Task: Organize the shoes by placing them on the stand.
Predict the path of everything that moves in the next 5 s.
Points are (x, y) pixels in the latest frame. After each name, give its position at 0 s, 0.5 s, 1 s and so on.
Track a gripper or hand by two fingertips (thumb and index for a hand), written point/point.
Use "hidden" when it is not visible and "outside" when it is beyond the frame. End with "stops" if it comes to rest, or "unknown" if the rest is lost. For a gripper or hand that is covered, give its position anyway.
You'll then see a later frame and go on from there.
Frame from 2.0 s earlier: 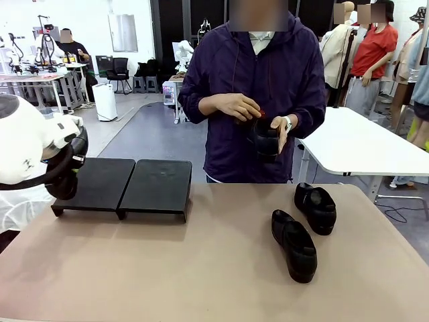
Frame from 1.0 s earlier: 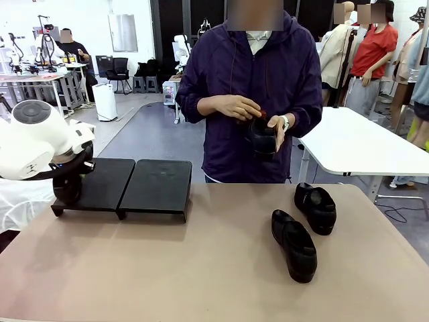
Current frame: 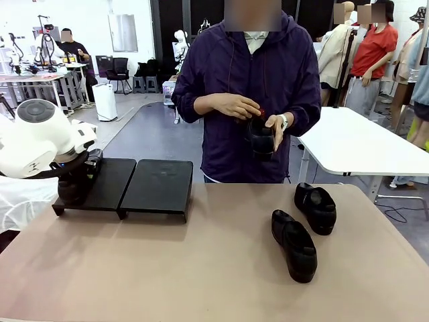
black leather shoe: (260, 138) (258, 140) (255, 140) (251, 137) (250, 135) (251, 135) (255, 136) (259, 136) (269, 138) (284, 140) (296, 149)
red-brown shoe brush: (250, 115) (247, 117) (243, 116) (235, 108) (227, 100) (225, 103) (228, 104) (232, 104) (236, 105) (240, 105) (239, 105)
hand on the left: (252, 105)/(260, 108) (248, 107)/(256, 110) (242, 106)/(250, 109) (231, 103)/(240, 106) (220, 102)/(232, 105) (218, 107)/(231, 109) (221, 107)/(234, 109) (225, 107)/(237, 109) (229, 107)/(240, 110) (234, 107)/(245, 110) (233, 107)/(244, 110)
hand on the right: (266, 126)/(275, 151) (264, 128)/(273, 153) (260, 128)/(270, 152) (257, 124)/(266, 148) (255, 121)/(263, 146) (256, 121)/(265, 146) (260, 121)/(269, 146) (264, 121)/(273, 146) (273, 121)/(283, 147) (286, 121)/(299, 148) (286, 130)/(298, 154)
robot's left gripper: (89, 174)/(74, 172) (93, 172)/(65, 167) (82, 183)/(52, 181) (8, 203)/outside (11, 207)/outside (14, 205)/outside stops
robot's right gripper: outside outside outside outside outside outside outside outside/(416, 232) outside/(380, 241) outside outside/(407, 184)

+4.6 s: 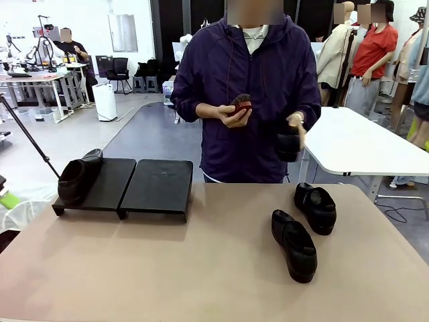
black leather shoe: (287, 140) (298, 152) (310, 163) (322, 175) (333, 186) (345, 198) (357, 209) stops
red-brown shoe brush: (241, 105) (239, 105) (237, 104) (236, 104) (234, 103) (232, 103) (231, 102) (231, 103) (234, 105) (242, 110) (249, 111)
hand on the left: (235, 107)/(245, 110) (233, 107)/(244, 109) (232, 106)/(242, 109) (230, 106)/(241, 108) (229, 105)/(240, 108) (227, 105)/(238, 107) (226, 104)/(237, 107) (227, 105)/(238, 108) (230, 107)/(240, 110) (238, 112)/(249, 116) (244, 113)/(255, 117)
hand on the right: (288, 121)/(302, 148) (285, 132)/(298, 156) (283, 142)/(294, 163) (280, 153)/(290, 171) (277, 163)/(286, 179) (274, 174)/(282, 186) (271, 184)/(278, 194) (272, 184)/(278, 194) (273, 184)/(279, 194) (273, 184)/(279, 194) outside
robot's right gripper: outside outside/(407, 183) outside outside outside outside outside (361, 237)/(319, 236) (347, 243)/(305, 242) (320, 239)/(285, 239) (299, 233)/(268, 234)

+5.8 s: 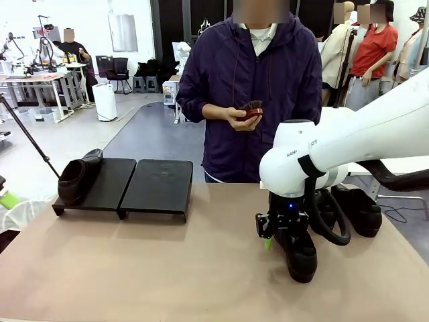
black leather shoe: (295, 246) (293, 245) (288, 245) (265, 254) (219, 268) (198, 263) stops
red-brown shoe brush: (249, 110) (249, 110) (253, 110) hidden (262, 110) (264, 111) (264, 110) (265, 109) (265, 109) hidden (264, 112)
hand on the left: (246, 113)/(257, 117) (245, 112)/(257, 117) (249, 112)/(260, 117) (253, 112)/(264, 117) (257, 112)/(269, 117) (260, 113)/(271, 117) (262, 112)/(273, 117) (262, 112)/(275, 116) (261, 113)/(275, 117) stops
robot's right gripper: (291, 247)/(269, 248) (285, 248)/(278, 248) (282, 244)/(280, 244) (253, 255)/(251, 255) (198, 269)/(196, 269) (183, 263)/(181, 263) (184, 264)/(182, 264) (193, 267)/(175, 266) (208, 240)/(172, 237) (296, 215)/(259, 205) outside/(415, 186)

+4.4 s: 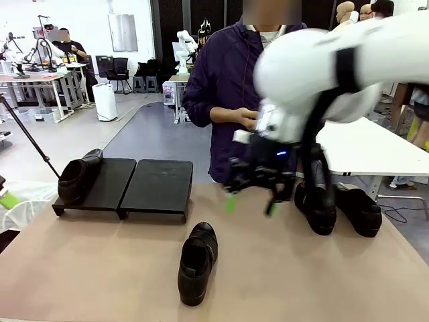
red-brown shoe brush: hidden (264, 112) (263, 111) (260, 110) (251, 111) (247, 112) stops
hand on the left: (261, 115)/(276, 117) (260, 115)/(276, 117) (259, 114)/(273, 116) (254, 111)/(271, 119) (246, 114)/(261, 117) (243, 117)/(258, 116) (241, 120)/(255, 115) stops
hand on the right: outside (291, 190)/(296, 201) (291, 190)/(296, 201) (289, 190)/(294, 201) (286, 189)/(291, 200) (283, 189)/(289, 200) (281, 188)/(287, 199) (280, 186)/(286, 197) (277, 185)/(283, 195) stops
robot's left gripper: (13, 205)/outside (13, 205)/outside (13, 205)/outside (13, 205)/outside (13, 205)/outside (85, 205)/(49, 209) (188, 234)/(151, 231) (191, 234)/(154, 231) (195, 241)/(160, 236) (194, 259)/(163, 250) (198, 262)/(167, 254)
robot's right gripper: (270, 217)/(232, 209) (414, 209)/(389, 187) outside stops

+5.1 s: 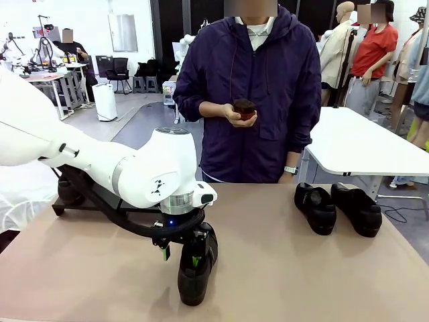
black leather shoe: (198, 264) (198, 264) (197, 264) (203, 262) (166, 234) (99, 189) (70, 186) (70, 184) (97, 171) (103, 164) (108, 160)
robot's left gripper: (197, 263)/(168, 255) (189, 263)/(176, 259) (183, 261)/(183, 261) (187, 258)/(187, 258) (175, 221)/(175, 221) (82, 190)/(82, 190) (51, 191)/(51, 191) (50, 188)/(50, 188) (79, 173)/(79, 173) (91, 162)/(91, 162) (95, 164)/(95, 164)

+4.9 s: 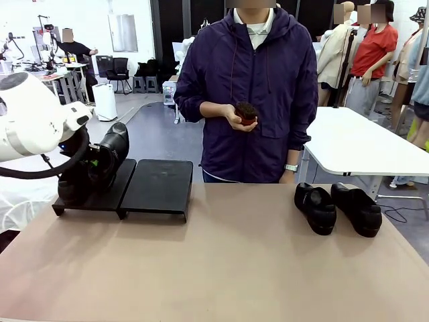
black leather shoe: (108, 158) (109, 169) (107, 177) stops
hand on the left: (241, 121)/(257, 119) (243, 121)/(259, 120) (245, 121)/(261, 121) (248, 121)/(263, 121) (249, 120)/(265, 121) (250, 121)/(266, 121) (250, 121)/(266, 121) (250, 121)/(266, 121) (247, 121)/(263, 121) stops
robot's left gripper: (94, 161)/(94, 161) (95, 173)/(95, 173) (96, 174)/(93, 174) (102, 171)/(86, 171) (107, 159)/(82, 159) (83, 152)/(56, 153) (29, 190)/(3, 190) (10, 203)/outside stops
robot's right gripper: outside outside outside outside outside outside outside outside outside outside (412, 221)/(380, 213)

